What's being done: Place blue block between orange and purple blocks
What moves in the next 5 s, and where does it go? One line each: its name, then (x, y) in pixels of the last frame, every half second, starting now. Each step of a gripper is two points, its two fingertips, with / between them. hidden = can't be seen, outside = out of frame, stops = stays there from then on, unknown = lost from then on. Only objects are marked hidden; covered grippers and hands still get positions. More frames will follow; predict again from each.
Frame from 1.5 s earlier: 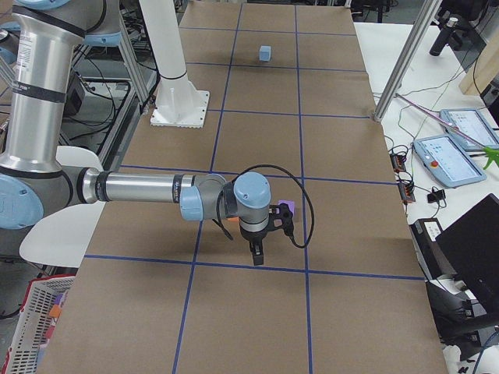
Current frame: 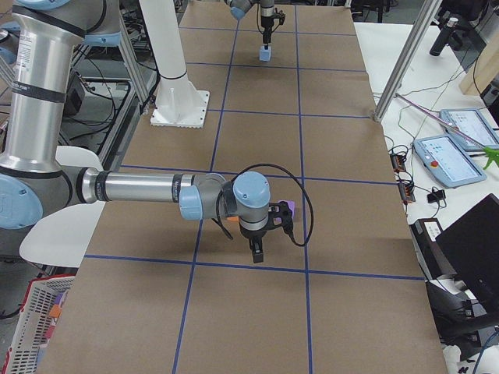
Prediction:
light blue block: (265, 54) (265, 54) (265, 54) (266, 61) (269, 79) (268, 103) (268, 109) stops
robot's left gripper: (268, 45)/(265, 52) (265, 51)/(262, 58) (264, 55)/(261, 61) (266, 57)/(264, 62) (266, 79)/(265, 85) (264, 104)/(264, 111) (267, 106)/(267, 117) (279, 87)/(276, 97) (297, 45)/(291, 53) (293, 15)/(290, 24) outside
robot's right gripper: (252, 231)/(257, 257) (252, 231)/(256, 257) (252, 231)/(256, 258) (252, 231)/(256, 257) (251, 231)/(256, 258) (251, 231)/(256, 258) (254, 227)/(260, 253) (264, 192)/(275, 217) (273, 122)/(280, 144) (264, 91)/(266, 108) (256, 86)/(257, 99)

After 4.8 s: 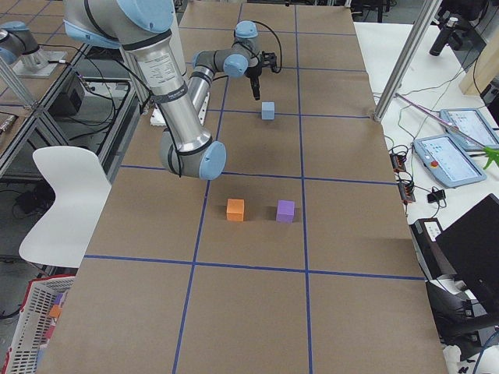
light blue block: (267, 111) (267, 111) (267, 111) (267, 111) (267, 111) (270, 120) (275, 135) (280, 150) (274, 177) (268, 204) (266, 208)
robot's left gripper: (290, 2)/(286, 10) outside outside outside outside outside outside outside stops
robot's right gripper: (257, 86)/(259, 100) (259, 90)/(260, 102) (264, 95)/(267, 107) (267, 102)/(270, 113) (268, 107)/(271, 118) (272, 103)/(273, 111) (283, 104)/(286, 113) (279, 148)/(282, 159) (269, 188)/(271, 202) (269, 201)/(269, 214) (267, 202)/(268, 216)

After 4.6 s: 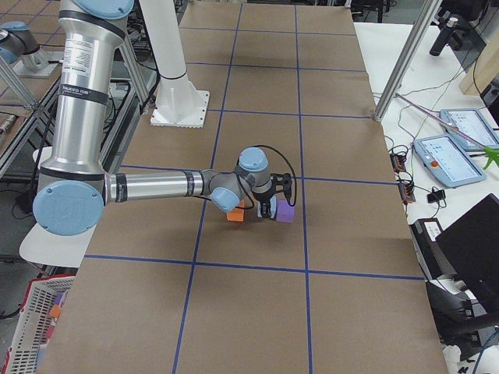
robot's right gripper: (269, 201)/(269, 215) (267, 202)/(268, 216) (268, 197)/(270, 217) (272, 212)/(277, 234) (266, 231)/(272, 258) (265, 231)/(269, 258) stops

